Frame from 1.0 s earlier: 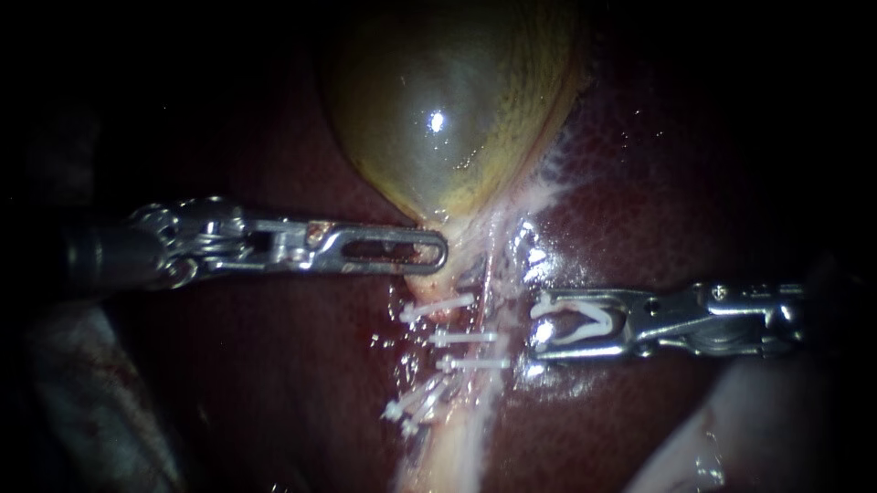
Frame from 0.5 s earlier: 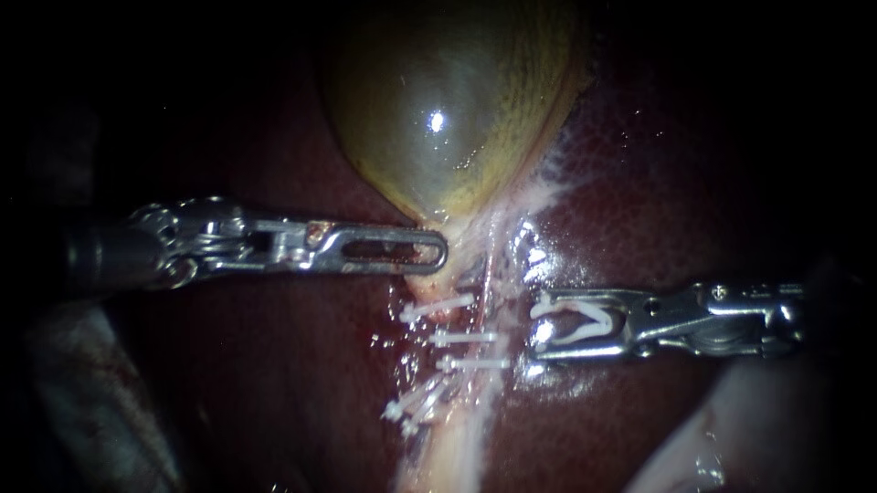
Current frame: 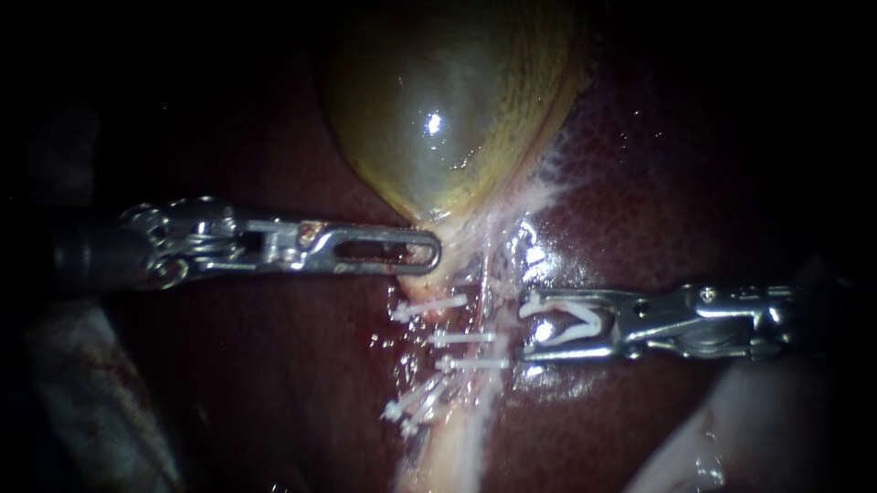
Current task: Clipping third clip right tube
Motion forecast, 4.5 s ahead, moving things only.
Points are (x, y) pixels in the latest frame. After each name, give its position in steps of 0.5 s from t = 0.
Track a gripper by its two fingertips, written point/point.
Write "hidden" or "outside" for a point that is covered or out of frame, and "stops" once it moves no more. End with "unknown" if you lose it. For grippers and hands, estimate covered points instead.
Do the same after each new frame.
white surgical clip: (563, 319) (549, 315) (531, 310) (510, 307) (495, 309) (498, 306) (501, 303) (493, 299) (477, 297) (469, 296)
left gripper: (440, 251)/(434, 256) (420, 246)/(416, 252) (413, 249)/(409, 256) (415, 255)/(410, 260) stops
right gripper: (525, 297)/(519, 357) (513, 293)/(504, 351) (496, 287)/(485, 340) (476, 285)/(465, 335) (464, 287)/(450, 337) (466, 284)/(454, 332) (469, 282)/(458, 327) (459, 281)/(449, 322) (444, 281)/(432, 315) (436, 283)/(428, 311)

